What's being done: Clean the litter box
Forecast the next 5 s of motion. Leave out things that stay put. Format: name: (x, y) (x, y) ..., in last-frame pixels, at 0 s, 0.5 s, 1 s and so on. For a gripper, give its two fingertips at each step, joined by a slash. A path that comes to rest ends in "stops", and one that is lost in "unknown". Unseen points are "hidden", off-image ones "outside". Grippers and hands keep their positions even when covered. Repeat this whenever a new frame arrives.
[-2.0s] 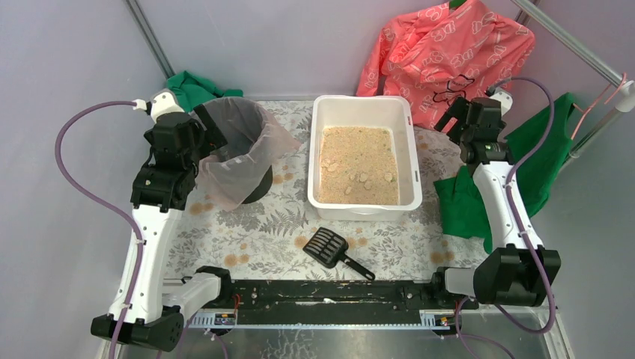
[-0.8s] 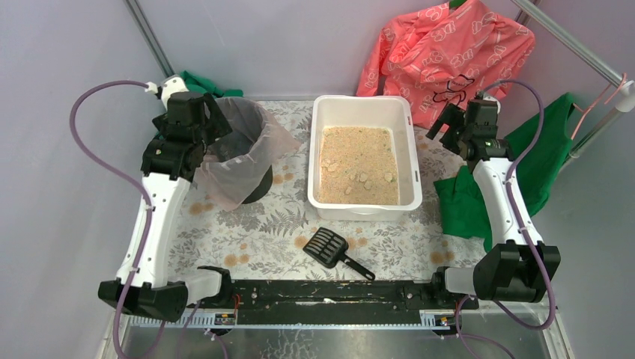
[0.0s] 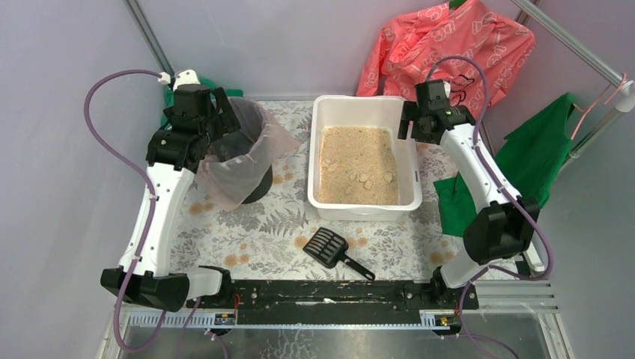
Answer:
white litter box: (364, 157) (367, 156) (373, 156) (377, 155) stops
black bin with plastic liner: (241, 152) (241, 152) (241, 152) (241, 152) (240, 152) (239, 152) (232, 156) (251, 159) (265, 155) stops
robot's left gripper: (200, 132)/(232, 120) (205, 132)/(237, 121) (204, 136)/(236, 125) (206, 137)/(238, 126) (213, 128)/(246, 118) (243, 139)/(272, 139) (263, 151)/(267, 151) (282, 145)/(285, 145) (295, 140)/(298, 141) (284, 137)/(314, 142) (268, 130)/(302, 135)
robot's right gripper: (406, 136)/(437, 140) (411, 156)/(418, 157) (416, 152)/(423, 151) (420, 151)/(436, 150) (400, 131)/(428, 132) (387, 142)/(414, 140) (387, 142)/(414, 141) (388, 146)/(415, 145) (391, 153)/(418, 151) (391, 153)/(418, 151) (383, 143)/(411, 144)

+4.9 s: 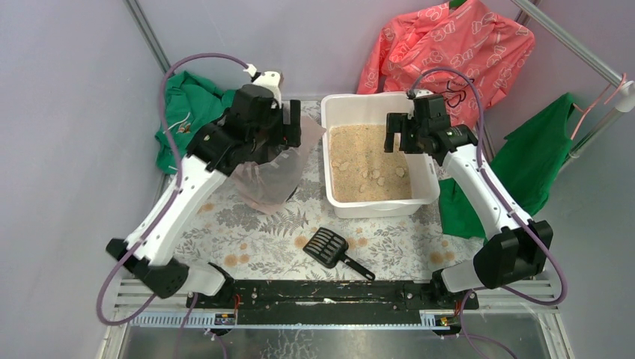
black slotted scoop: (336, 253) (336, 253) (336, 253) (336, 253) (336, 253) (336, 253) (335, 248) (325, 235) (314, 213) (330, 168) (344, 148)
robot's left gripper: (267, 128)/(300, 132) (279, 158)/(309, 174) (279, 152)/(309, 167) (270, 150)/(302, 164) (268, 153)/(300, 167) (262, 154)/(294, 167) (257, 153)/(290, 166) (256, 152)/(289, 164) (247, 121)/(284, 129) (253, 129)/(287, 134) (257, 117)/(290, 123)
robot's right gripper: (385, 145)/(414, 146) (365, 159)/(389, 156) (352, 236)/(374, 225) (350, 258)/(373, 241) (346, 281)/(366, 259) (344, 279)/(361, 261) (355, 264)/(356, 264) (339, 252)/(342, 248) (331, 245)/(333, 240) (340, 187)/(343, 185) (334, 135)/(358, 134)

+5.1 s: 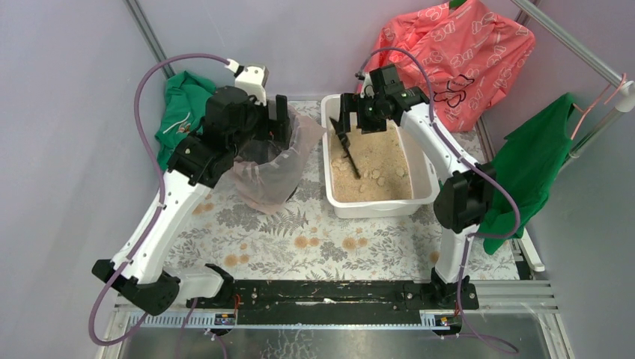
black slotted scoop: (345, 146) (358, 142) (360, 141) (363, 140) (366, 139) (369, 139) (371, 131) (359, 126) (350, 126) (353, 130) (357, 130)
robot's left gripper: (255, 114)/(288, 119) (258, 103)/(290, 109) (256, 104)/(289, 110) (258, 107)/(291, 113) (258, 107)/(290, 113) (265, 109)/(296, 115) (287, 102)/(316, 107) (327, 89)/(348, 90) (330, 94)/(350, 94) (334, 94)/(351, 92) (305, 82)/(324, 76)
robot's right gripper: (337, 131)/(361, 131) (346, 124)/(368, 126) (370, 158)/(394, 160) (376, 158)/(400, 155) (374, 159)/(393, 156) (377, 163)/(379, 163) (378, 155)/(383, 154) (370, 152)/(375, 150) (362, 152)/(367, 149) (367, 157)/(371, 154) (371, 161)/(376, 158)

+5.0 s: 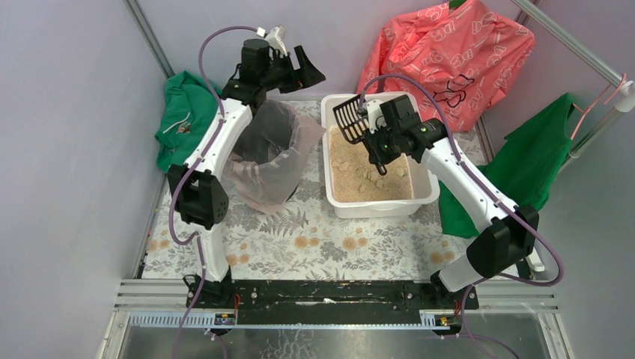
black slotted scoop: (357, 130) (356, 133) (355, 136) (352, 116) (348, 80) (345, 68) (342, 62) (341, 51) (340, 55) stops
robot's left gripper: (304, 81)/(324, 75) (346, 98)/(363, 95) (353, 107)/(353, 107) (355, 101)/(355, 101) (335, 63)/(335, 63) (322, 44)/(322, 44) (314, 48)/(314, 48) (312, 38)/(312, 38) (312, 45)/(312, 45) (312, 47)/(312, 47) (309, 59)/(313, 43)
robot's right gripper: (371, 161)/(376, 158) (369, 160)/(373, 157) (370, 162)/(375, 158) (359, 147)/(385, 133) (376, 82)/(401, 84) (372, 61)/(385, 64) (369, 57)/(380, 59) (368, 50)/(377, 52) (368, 45)/(376, 47) (365, 47)/(370, 48) (368, 47)/(369, 48)

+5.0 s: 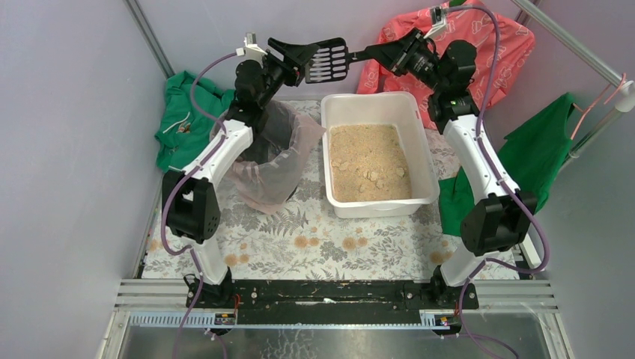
black slotted scoop: (342, 59) (403, 63) (386, 126) (378, 141) (369, 147) (364, 149) (371, 146) (382, 141) (386, 140) (368, 150) (365, 153)
robot's left gripper: (309, 58)/(313, 43) (275, 74)/(285, 54) (277, 79)/(289, 61) (275, 79)/(286, 62) (268, 79)/(279, 61) (266, 84)/(277, 67) stops
robot's right gripper: (368, 47)/(369, 48) (428, 53)/(429, 54) (396, 112)/(398, 112) (386, 125)/(389, 126) (373, 133)/(376, 133) (368, 136)/(370, 136) (370, 140)/(372, 140) (393, 115)/(396, 115) (390, 127)/(392, 127) (370, 140)/(372, 140) (368, 142)/(370, 142)

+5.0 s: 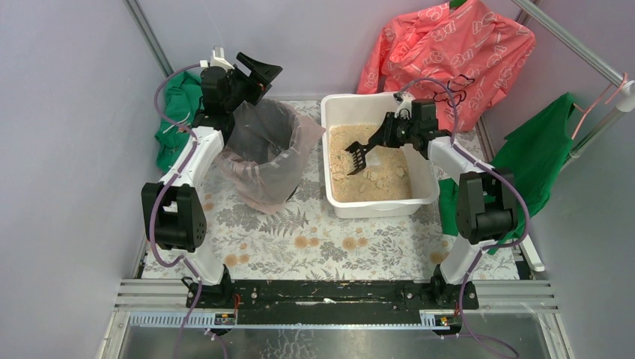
white litter box: (378, 155) (361, 158) (361, 158) (361, 158) (361, 158) (358, 158) (353, 159) (353, 159) (356, 157) stops
black slotted scoop: (366, 153) (347, 163) (347, 163) (350, 161) (360, 157) (344, 163) (338, 167) (337, 160) (342, 159) (346, 158) (347, 156)
robot's right gripper: (368, 142)/(371, 143) (356, 154)/(358, 155) (356, 155)/(358, 156) (360, 152)/(361, 153) (368, 148)/(370, 148) (351, 153)/(353, 154) (346, 155)/(347, 156) (350, 149)/(350, 150) (352, 151)/(353, 152) (361, 147)/(362, 149) (364, 145)/(365, 146)

